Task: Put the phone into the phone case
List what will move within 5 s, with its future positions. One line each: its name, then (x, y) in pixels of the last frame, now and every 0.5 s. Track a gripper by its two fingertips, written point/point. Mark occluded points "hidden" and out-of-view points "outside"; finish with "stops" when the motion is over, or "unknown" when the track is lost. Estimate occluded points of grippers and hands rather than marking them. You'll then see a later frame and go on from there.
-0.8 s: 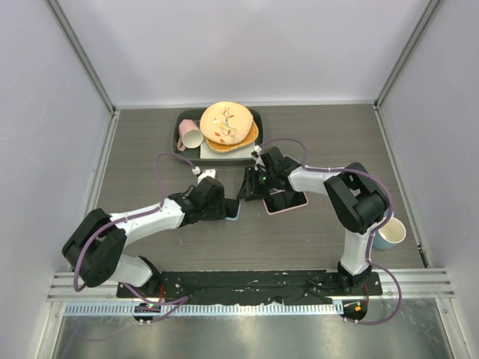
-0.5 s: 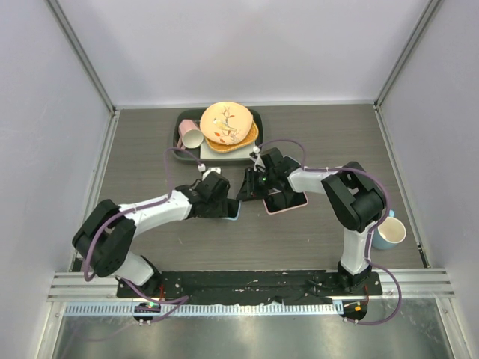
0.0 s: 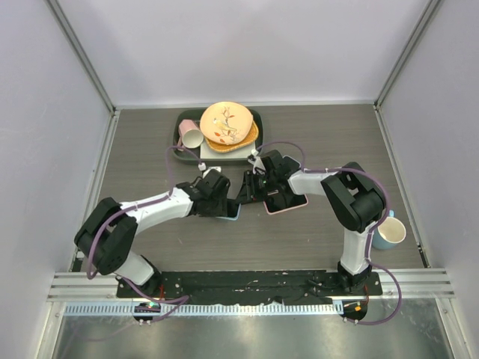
phone in light blue case: (219, 206) (219, 206) (218, 207) (218, 207) (218, 207) (214, 209) (212, 209) (210, 209) (211, 211) (213, 215) (213, 215)
robot's left gripper: (213, 213)/(225, 213) (225, 205)/(236, 204) (230, 200)/(234, 201) (232, 199)/(236, 199) (216, 203)/(227, 202) (211, 210)/(221, 209) (214, 211)/(222, 210) (220, 213)/(226, 213) (220, 209)/(228, 209) (208, 195)/(220, 193) (186, 186)/(208, 184)
robot's right gripper: (237, 203)/(242, 204) (237, 204)/(241, 204) (238, 206)/(242, 206) (241, 206)/(241, 206) (233, 210)/(240, 210) (229, 218)/(234, 218) (227, 223)/(234, 223) (227, 224)/(229, 224) (227, 223)/(229, 223) (243, 211)/(247, 211) (257, 181)/(270, 180)

